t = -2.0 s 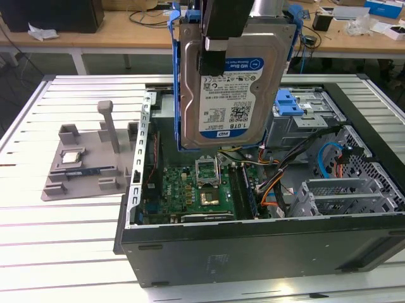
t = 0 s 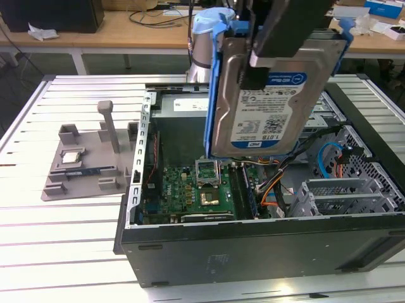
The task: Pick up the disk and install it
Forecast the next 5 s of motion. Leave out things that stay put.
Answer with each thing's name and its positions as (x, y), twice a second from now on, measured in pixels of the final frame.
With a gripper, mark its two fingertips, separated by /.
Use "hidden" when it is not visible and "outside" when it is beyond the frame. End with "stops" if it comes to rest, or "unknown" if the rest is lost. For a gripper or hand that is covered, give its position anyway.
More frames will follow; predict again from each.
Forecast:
hard disk in blue caddy: (268, 94) (284, 94) (301, 94) (317, 94) (331, 94) (339, 96) (351, 101) (358, 109) (364, 115) (370, 120) (374, 124)
gripper: (257, 73)/(264, 90) (282, 74)/(291, 91) (302, 75)/(312, 91) (314, 75)/(326, 92) (324, 76)/(336, 92) (334, 76)/(347, 93) (344, 80)/(357, 96) (352, 89)/(365, 106) (359, 95)/(372, 111) (362, 98)/(376, 114) (369, 103)/(382, 119)

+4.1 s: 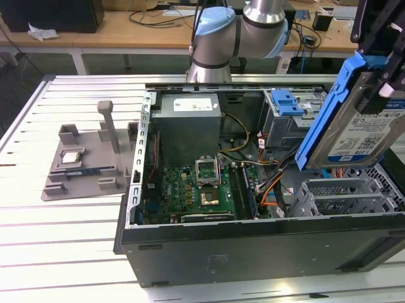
hard disk in blue caddy: (365, 116) (371, 121) (375, 125) (380, 130) (382, 133) (383, 135) (382, 135) (381, 136) (380, 137) (377, 142) (373, 147)
gripper: (359, 96)/(373, 112) (365, 101)/(378, 117) (370, 104)/(383, 120) (373, 110)/(387, 126) (376, 114)/(389, 130) (376, 115)/(390, 131) (376, 115)/(390, 131) (376, 115)/(390, 131) (373, 117)/(386, 133) (371, 122)/(383, 138) (369, 128)/(380, 143)

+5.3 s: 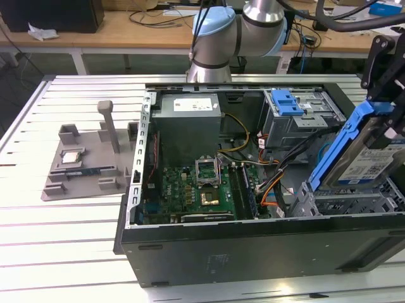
hard disk in blue caddy: (371, 150) (366, 157) (362, 162) (358, 167) (355, 172) (351, 177) (347, 184) (337, 199) (335, 203) stops
gripper: (365, 130)/(377, 145) (360, 137)/(371, 152) (357, 142)/(367, 157) (354, 146)/(364, 161) (350, 151)/(360, 166) (349, 153)/(359, 168) (349, 152)/(359, 168) (348, 150)/(360, 170) (350, 155)/(357, 166) (353, 160)/(354, 161) (354, 160)/(354, 161)

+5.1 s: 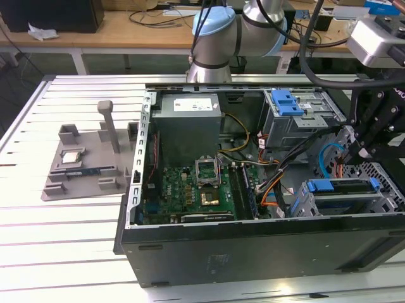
gripper: (354, 160)/(354, 160) (364, 157)/(364, 158) (377, 156)/(377, 156) (391, 155)/(391, 155) (392, 155)/(393, 155) (392, 155)/(393, 155) (392, 155)/(393, 155) (391, 153)/(394, 157) (387, 147)/(400, 163) (386, 145)/(401, 164) (382, 144)/(397, 164)

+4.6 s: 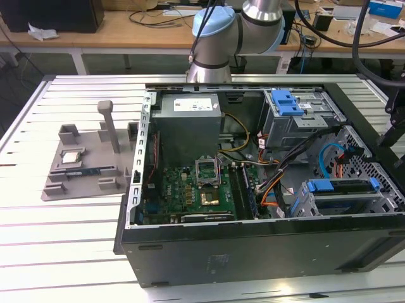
gripper: (386, 145)/(401, 164) (380, 144)/(394, 164) (374, 144)/(388, 164) (369, 143)/(383, 163) (362, 142)/(376, 161) (355, 139)/(368, 157) (355, 136)/(367, 153) (354, 140)/(366, 157) (353, 143)/(365, 160) (353, 144)/(365, 161) (355, 147)/(362, 158)

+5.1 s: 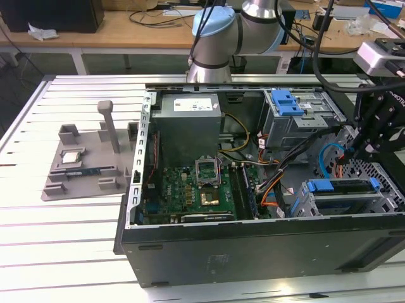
black power connector with orange wires: (343, 161) (343, 161) (343, 161) (343, 160) (342, 162) (346, 165) (347, 166) stops
gripper: (355, 147)/(362, 158) (357, 151)/(360, 155) (357, 151)/(360, 155) (357, 149)/(360, 154) (355, 153)/(358, 158) (358, 160)/(361, 165) (359, 163)/(362, 168) (359, 163)/(362, 168) (358, 161)/(363, 170) (359, 163)/(365, 172) (361, 166)/(367, 174)

